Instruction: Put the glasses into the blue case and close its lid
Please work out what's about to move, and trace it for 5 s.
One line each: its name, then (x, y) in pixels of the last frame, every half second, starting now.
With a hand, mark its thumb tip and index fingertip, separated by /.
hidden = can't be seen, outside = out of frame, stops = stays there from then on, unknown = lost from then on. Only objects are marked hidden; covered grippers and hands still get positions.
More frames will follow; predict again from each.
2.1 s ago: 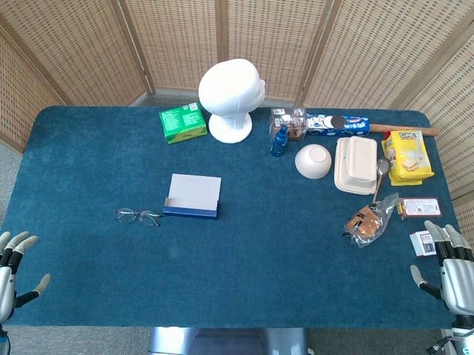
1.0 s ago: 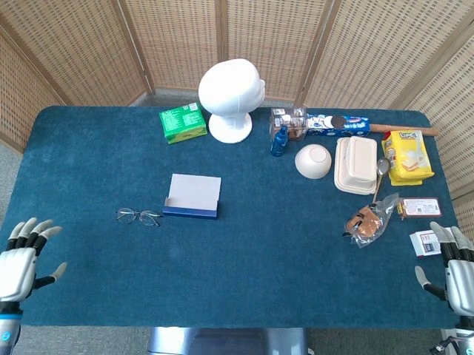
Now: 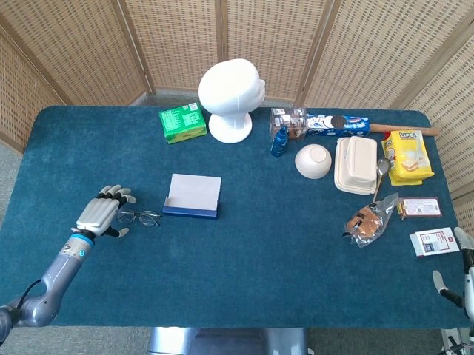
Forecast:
thin-framed glasses: (139, 217) (139, 217) (139, 219) (139, 219) (137, 210) (143, 192) (166, 182) (190, 182) (198, 191) (194, 197) (195, 196)
left robot hand: (127, 230)/(135, 201) (136, 226)/(143, 203) (138, 223)/(142, 213) (137, 222)/(139, 217) (136, 213)/(137, 208) (143, 193)/(143, 188) (165, 184)/(167, 179) (189, 185)/(191, 179) (197, 193)/(200, 187) (190, 196)/(194, 186) (186, 194)/(196, 171)
right robot hand: (435, 272)/(456, 229) (441, 273)/(464, 229) (443, 274)/(468, 230) (446, 276)/(471, 232) (448, 277)/(473, 233) (450, 279)/(473, 235) (460, 285)/(473, 240) (470, 290)/(473, 246) (473, 292)/(473, 248) outside (473, 291)/(473, 248)

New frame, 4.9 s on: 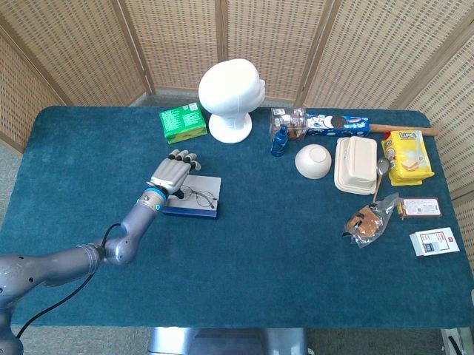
thin-framed glasses: (196, 196) (195, 195) (199, 200) (199, 201) (199, 201) (194, 205) (193, 206) (192, 206) (186, 206) (179, 205) (170, 206)
blue glasses case with grey lining: (193, 196) (193, 196) (193, 196) (193, 196) (193, 197) (189, 200) (188, 200) (188, 200) (184, 200) (178, 199) (171, 198)
left robot hand: (188, 192)/(199, 169) (179, 201)/(185, 180) (183, 198)/(190, 185) (194, 197)/(200, 183) (200, 204)/(204, 192) (190, 209)/(193, 198) (198, 205)/(206, 191) (218, 206)/(224, 195) (212, 211)/(216, 203) (203, 211)/(207, 203) (188, 217)/(192, 207)

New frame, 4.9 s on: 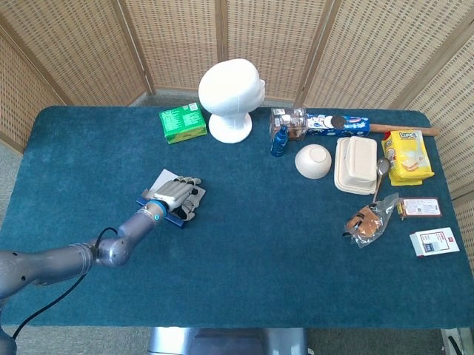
thin-framed glasses: (171, 206) (168, 206) (167, 206) (167, 206) (167, 206) (162, 207) (152, 207) stops
blue glasses case with grey lining: (172, 198) (168, 199) (167, 200) (167, 200) (167, 200) (163, 200) (158, 200) stops
left robot hand: (193, 214)/(197, 205) (168, 226)/(172, 217) (160, 226)/(163, 213) (173, 228)/(175, 213) (178, 233)/(179, 221) (163, 237)/(162, 228) (139, 231)/(138, 222) (117, 216)/(115, 206) (108, 216)/(107, 201) (120, 214)/(118, 190) (129, 212)/(126, 187)
right robot hand: outside (473, 293)/(473, 249) (466, 290)/(473, 247) (468, 292)/(473, 248) (471, 294)/(473, 250) (469, 294)/(473, 250) (467, 296)/(473, 252) (463, 295)/(473, 251) (462, 295)/(473, 251) (470, 297)/(473, 254) (472, 298)/(473, 254)

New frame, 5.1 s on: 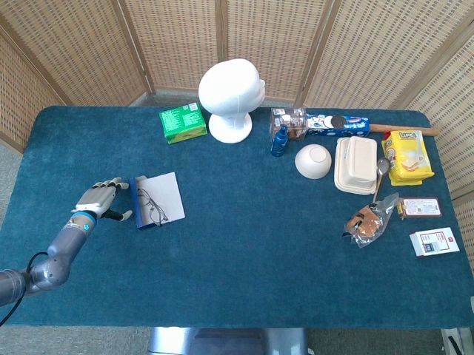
thin-framed glasses: (152, 207) (161, 207) (175, 208) (179, 211) (179, 212) (179, 212) (179, 212) (182, 211) (189, 212) stops
blue glasses case with grey lining: (158, 200) (170, 205) (182, 210) (184, 217) (184, 218) (184, 218) (184, 218) (186, 218) (191, 220) stops
left robot hand: (131, 212)/(127, 186) (158, 207)/(155, 180) (186, 209)/(189, 179) (196, 221)/(201, 190) (190, 216)/(195, 184) (147, 236)/(147, 220) (149, 241)/(149, 226) (159, 237)/(158, 221) (167, 236)/(169, 213) (164, 237)/(166, 217) (162, 241)/(164, 222)
right robot hand: (473, 298)/(473, 254) outside outside outside outside (458, 293)/(473, 249) (462, 294)/(473, 250) (470, 298)/(473, 254) outside outside outside

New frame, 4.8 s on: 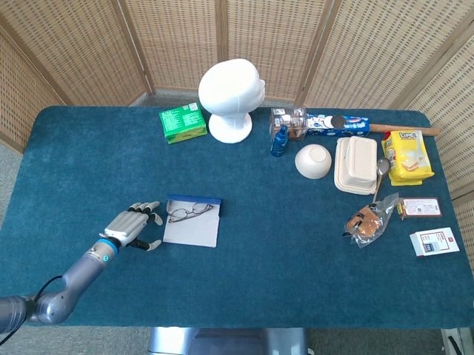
left robot hand: (160, 241)/(161, 224) (166, 240)/(168, 218) (170, 240)/(173, 216) (171, 243)/(170, 227) (179, 241)/(176, 223) (185, 239)/(179, 222) (188, 234)/(179, 216) (189, 240)/(181, 223) (189, 237)/(180, 219) (193, 232)/(184, 213) (201, 220)/(196, 198)

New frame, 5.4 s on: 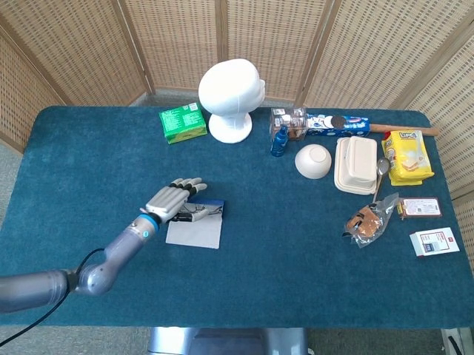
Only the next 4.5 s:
thin-framed glasses: (199, 210) (199, 210) (189, 217) (176, 227) (165, 236) (164, 236) (164, 236) (176, 246) (183, 252) (184, 252)
blue glasses case with grey lining: (195, 222) (195, 222) (184, 229) (171, 240) (160, 250) (160, 250) (161, 251) (173, 260) (182, 266) (183, 267)
left robot hand: (208, 211)/(206, 186) (226, 217)/(224, 198) (215, 226)/(215, 208) (201, 235)/(201, 218) (186, 239)/(187, 223) (176, 237)/(178, 221) (160, 239)/(162, 225) (167, 253)/(172, 237) (172, 263)/(178, 244) (181, 248)/(185, 229)

